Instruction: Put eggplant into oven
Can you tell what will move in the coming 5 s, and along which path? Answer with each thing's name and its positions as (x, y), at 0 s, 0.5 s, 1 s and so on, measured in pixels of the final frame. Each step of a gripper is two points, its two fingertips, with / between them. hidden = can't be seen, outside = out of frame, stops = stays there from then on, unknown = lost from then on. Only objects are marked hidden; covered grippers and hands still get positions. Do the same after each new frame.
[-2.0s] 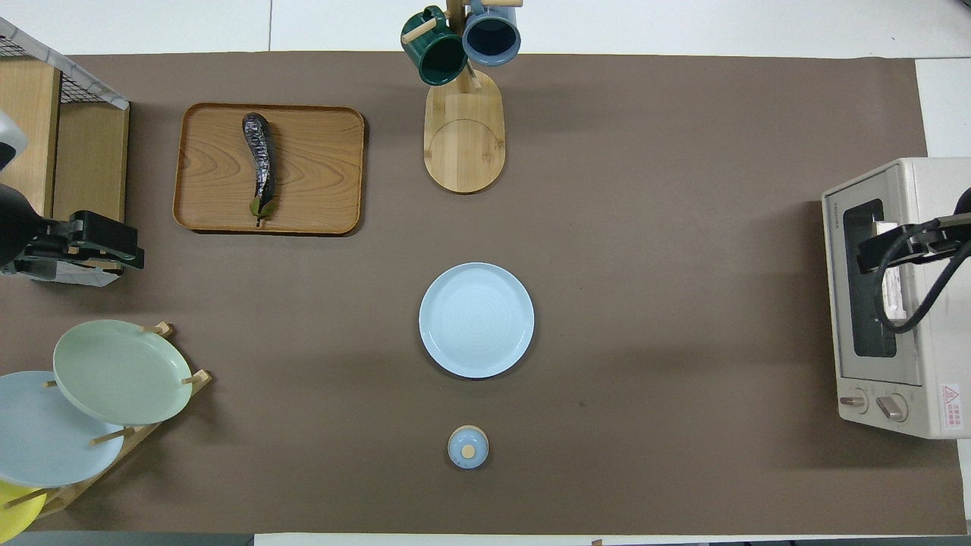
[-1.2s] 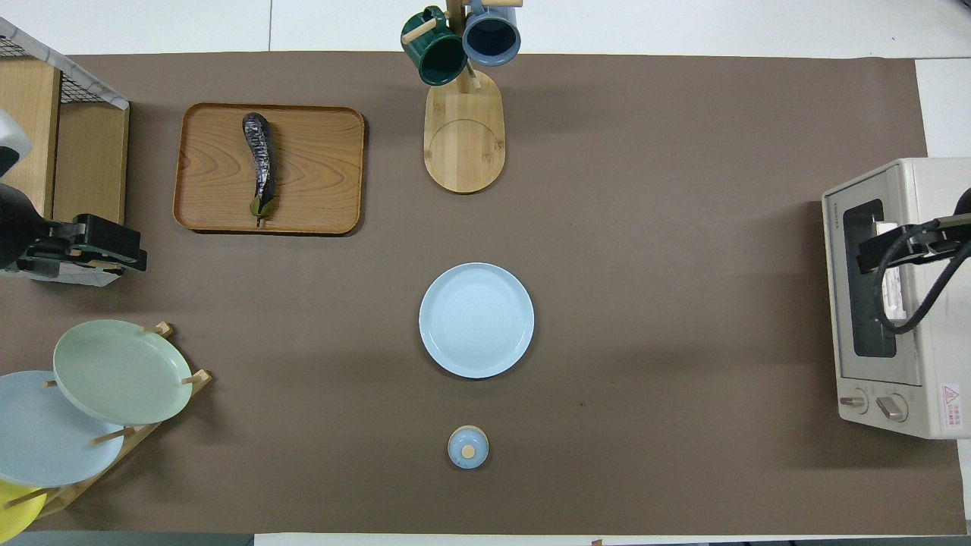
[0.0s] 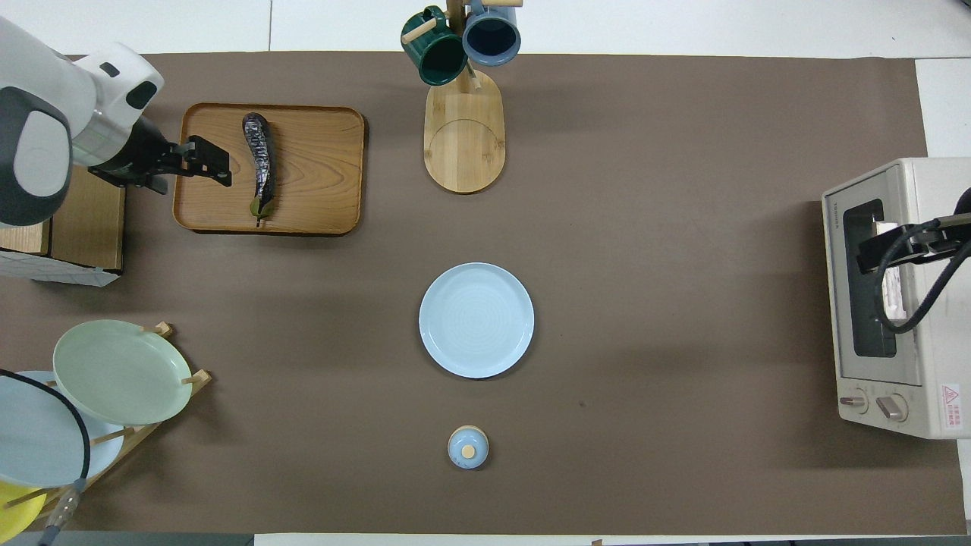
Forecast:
dark purple eggplant: (261, 167) (261, 167) (261, 167) (262, 167) (261, 161) (265, 174) (393, 245) (444, 292) (460, 313) (469, 314) (482, 313)
oven door with glass window: (871, 278) (871, 278) (871, 278) (871, 278) (871, 278) (871, 278) (868, 277) (850, 276) (798, 283) (789, 285) (789, 285)
robot's left gripper: (221, 177)/(161, 184) (276, 161)/(227, 168) (290, 170)/(240, 172) (283, 174)/(256, 174) (271, 170)/(256, 170) (276, 183)/(259, 185) (406, 248)/(388, 249) (455, 291)/(439, 292) (466, 306)/(451, 307) (480, 309)/(442, 310) (444, 266)/(388, 273)
robot's right gripper: (949, 251)/(866, 263) (949, 252)/(866, 264) (907, 255)/(857, 263) (850, 279)/(849, 279) (871, 278)/(870, 278) (891, 277)/(891, 277) (888, 284)/(887, 284) (807, 286)/(807, 286) (745, 284)/(744, 284) (727, 284)/(726, 284) (656, 286)/(646, 286)

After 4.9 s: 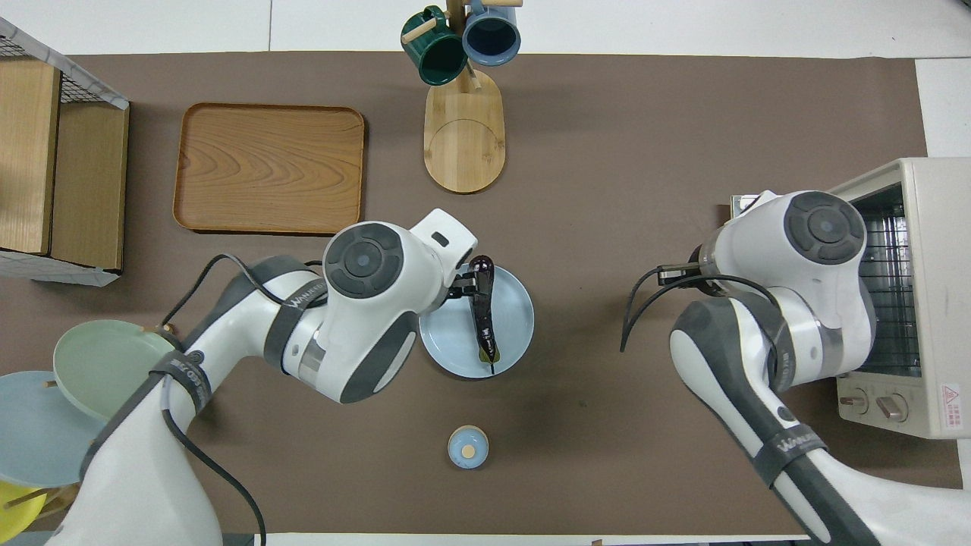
dark purple eggplant: (482, 312) (481, 315) (481, 315) (481, 315) (481, 315) (482, 316) (485, 317) (552, 288) (695, 257) hidden hidden
light blue plate: (476, 320) (476, 320) (476, 320) (476, 320) (476, 320) (477, 320) (479, 322) (546, 292) (689, 263) hidden hidden
robot's left gripper: (468, 286)/(413, 292) (306, 204)/(244, 208) (204, 197)/(133, 203) (170, 243)/(91, 248) (175, 250)/(96, 254) (178, 251)/(99, 254) (179, 251)/(100, 255) (179, 251)/(100, 255) (175, 253)/(95, 256) stops
robot's right gripper: (679, 282)/(677, 282) (562, 304)/(540, 306) (401, 322)/(378, 323) (403, 328)/(372, 332) (420, 329)/(387, 334) (422, 332)/(399, 336) (427, 331)/(425, 331) (485, 301)/(484, 301) (621, 268)/(619, 268) (739, 265)/(737, 265) (788, 265)/(786, 265)

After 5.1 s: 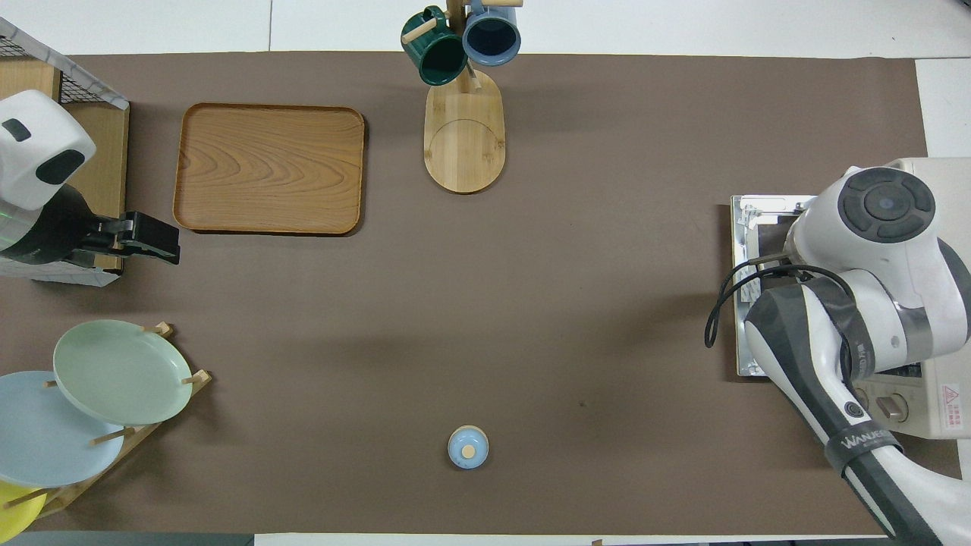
oven door with glass window: (789, 285) (789, 285) (789, 285) (789, 285) (789, 285) (789, 285) (789, 285) (789, 285) (790, 285) (802, 282) (848, 277)
robot's right gripper: (792, 269)/(791, 269) (794, 274)/(792, 274) (812, 280)/(810, 280) (809, 289)/(799, 290) (789, 272)/(777, 274) (719, 268)/(719, 268) (711, 279)/(710, 279) (715, 283)/(715, 283) (724, 283)/(724, 283) (753, 274)/(752, 274) (844, 266)/(843, 266)

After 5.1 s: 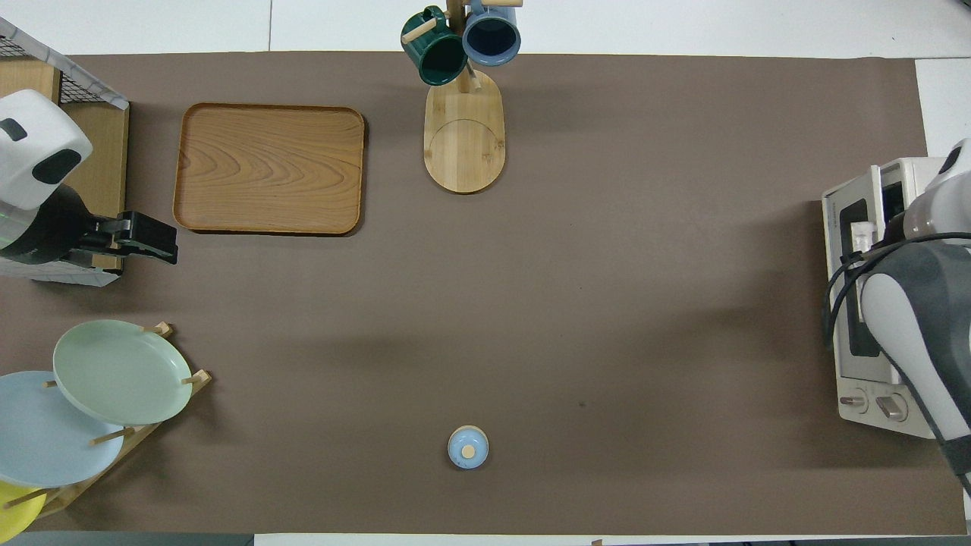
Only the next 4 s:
robot's right gripper: (861, 265)/(861, 265) (907, 249)/(907, 249) (903, 261)/(899, 262) (933, 258)/(871, 268) (911, 248)/(833, 262) (925, 246)/(845, 257) (923, 244)/(844, 255) (919, 243)/(838, 252) (940, 245)/(859, 250)

